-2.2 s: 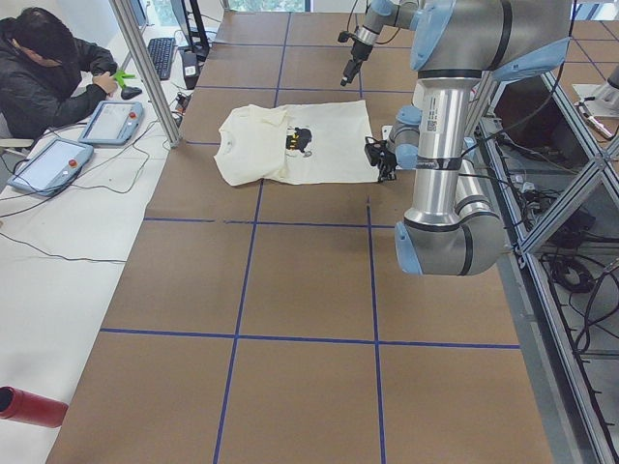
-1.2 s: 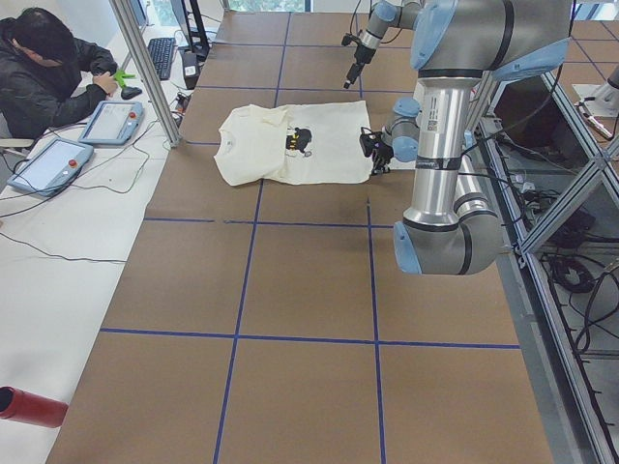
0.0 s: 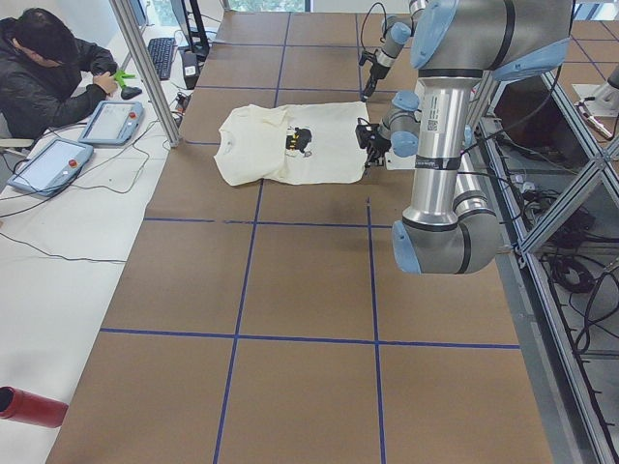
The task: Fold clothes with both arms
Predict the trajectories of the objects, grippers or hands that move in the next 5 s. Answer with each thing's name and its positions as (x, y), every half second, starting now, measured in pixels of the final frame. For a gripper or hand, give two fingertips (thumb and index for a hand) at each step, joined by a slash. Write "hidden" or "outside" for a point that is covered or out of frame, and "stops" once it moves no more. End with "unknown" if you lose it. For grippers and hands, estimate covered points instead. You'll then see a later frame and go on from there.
robot's left gripper: (366, 167)/(366, 166) (366, 166)/(366, 166) (366, 166)/(366, 166) (366, 166)/(366, 165) (366, 165)/(366, 165) (371, 146)/(371, 146) (380, 114)/(380, 114) (335, 116)/(335, 115) (288, 134)/(288, 133) (259, 157)/(259, 156) (254, 173)/(254, 173)
robot's right gripper: (362, 102)/(363, 96) (361, 104)/(362, 99) (361, 103)/(361, 100) (361, 103)/(362, 101) (361, 101)/(361, 101) (364, 78)/(364, 78) (364, 50)/(364, 50) (335, 46)/(335, 46) (295, 64)/(295, 64) (272, 88)/(272, 87) (268, 98)/(268, 98)

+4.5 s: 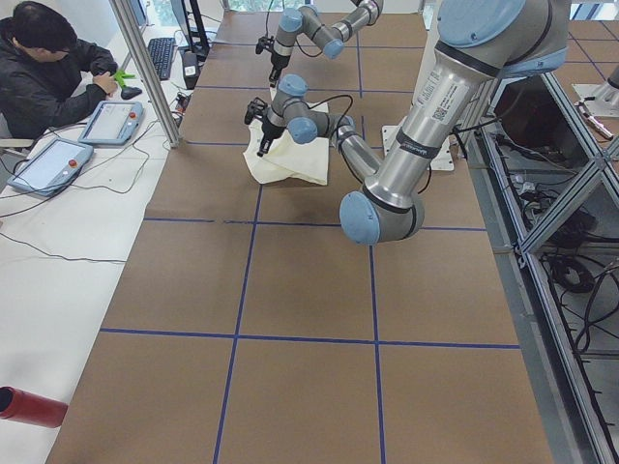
cream printed shirt: (287, 143) (287, 143) (287, 143) (286, 143) (286, 143) (286, 143) (286, 144) (285, 146) (273, 154) (260, 163) (247, 172)
robot's left gripper: (260, 156)/(260, 155) (254, 173)/(254, 173) (255, 176)/(258, 169) (278, 177)/(285, 159) (306, 181)/(310, 163) (315, 184)/(318, 169) (318, 181)/(319, 178) (307, 185)/(307, 185) (245, 196)/(245, 196) (197, 193)/(197, 193) (190, 198)/(195, 191)
robot's right gripper: (272, 87)/(272, 87) (267, 98)/(268, 98) (266, 102)/(268, 97) (263, 96)/(267, 88) (264, 94)/(268, 86) (264, 94)/(268, 85) (264, 94)/(268, 86) (264, 94)/(268, 86) (264, 94)/(268, 86) (264, 94)/(268, 86) (264, 99)/(270, 92)

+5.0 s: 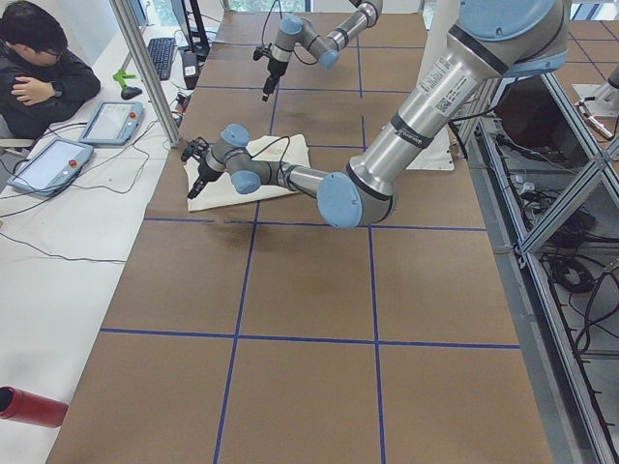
cream printed shirt: (247, 172) (247, 172) (247, 172) (247, 172) (247, 172) (248, 171) (260, 161) (273, 150) (280, 144) stops
human hand on the right: outside outside outside outside (118, 76)/(130, 76) (119, 76)/(132, 76) (119, 76)/(131, 76) (118, 76)/(130, 76) (118, 76)/(129, 76) (118, 76)/(129, 76) (110, 76)/(117, 75)
human hand on the left: (16, 78)/(13, 87) (17, 81)/(14, 91) (26, 83)/(23, 94) (51, 84)/(47, 96) (71, 85)/(66, 97) stops
robot's left gripper: (190, 198)/(195, 190) (206, 195)/(217, 177) (215, 192)/(227, 175) (216, 193)/(228, 175) (216, 193)/(228, 175) (216, 193)/(228, 175) (218, 193)/(229, 175) (219, 192)/(231, 175) (228, 184)/(238, 165) (270, 167)/(275, 145) (311, 166)/(308, 148)
robot's right gripper: (264, 100)/(270, 93) (257, 122)/(266, 115) (263, 134)/(270, 128) (268, 138)/(272, 132) (270, 140)/(273, 134) (272, 138)/(272, 138) (277, 132)/(277, 132) (309, 117)/(309, 117) (313, 113)/(314, 108) (317, 99)/(319, 93) (319, 94)/(321, 89)

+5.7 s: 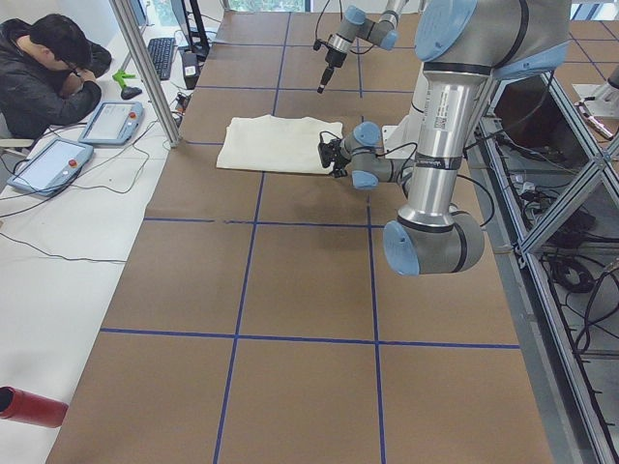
robot's left gripper: (330, 173)/(326, 158) (334, 176)/(330, 162) (337, 176)/(334, 162) (338, 175)/(335, 162) (336, 168)/(336, 167) (336, 166)/(336, 165) (336, 159)/(336, 158) stops
robot's right gripper: (318, 93)/(321, 89) (318, 93)/(320, 89) (318, 93)/(321, 89) (318, 93)/(320, 89) (318, 93)/(320, 89) (316, 94)/(325, 91) (324, 112)/(334, 105) (327, 122)/(337, 115) (325, 128)/(334, 122) stops

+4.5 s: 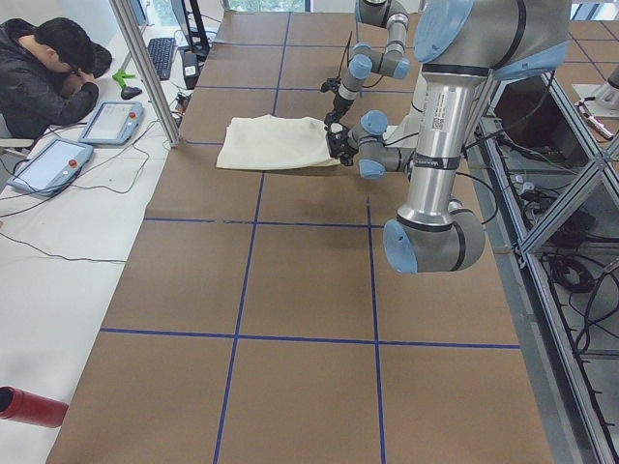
cream printed shirt: (280, 143) (280, 143) (280, 143) (280, 142) (291, 140) (307, 139) (317, 139) (312, 141) (307, 143) (304, 144) (302, 145)
robot's left gripper: (337, 158)/(336, 157) (336, 158)/(336, 157) (337, 158)/(336, 157) (337, 156)/(337, 155) (346, 135)/(346, 135) (362, 119)/(362, 118) (351, 123)/(351, 123) (329, 129)/(329, 129) (305, 137)/(305, 137) (296, 143)/(296, 143) (289, 150)/(289, 149)
robot's right gripper: (326, 130)/(334, 123) (326, 130)/(335, 124) (330, 128)/(331, 127) (330, 124)/(330, 124) (337, 101)/(337, 101) (352, 87)/(353, 86) (338, 95)/(338, 95) (320, 104)/(320, 103) (310, 107)/(310, 107) (299, 115)/(300, 115) (293, 117)/(294, 117)

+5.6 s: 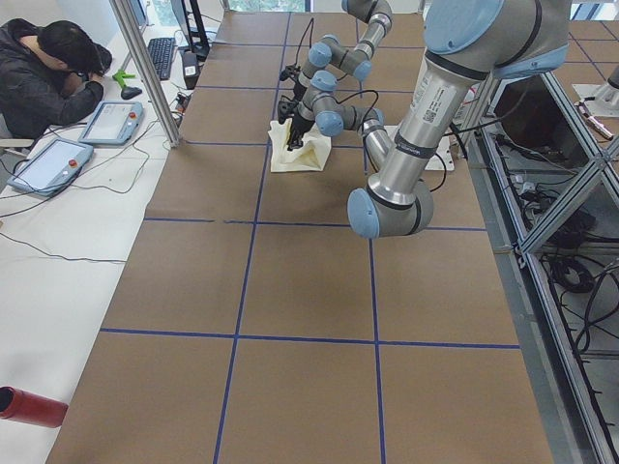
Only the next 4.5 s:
robot's left gripper: (289, 150)/(289, 146) (286, 150)/(288, 133) (286, 149)/(288, 131) (287, 150)/(289, 131) (289, 149)/(291, 131) (305, 159)/(307, 140) (315, 155)/(315, 140) (315, 152)/(315, 144) (316, 151)/(316, 150) (320, 156)/(320, 149)
robot's right gripper: (287, 117)/(293, 112) (291, 117)/(298, 107) (294, 127)/(299, 115) (279, 126)/(285, 112) (263, 111)/(270, 98) (259, 104)/(265, 91) stops

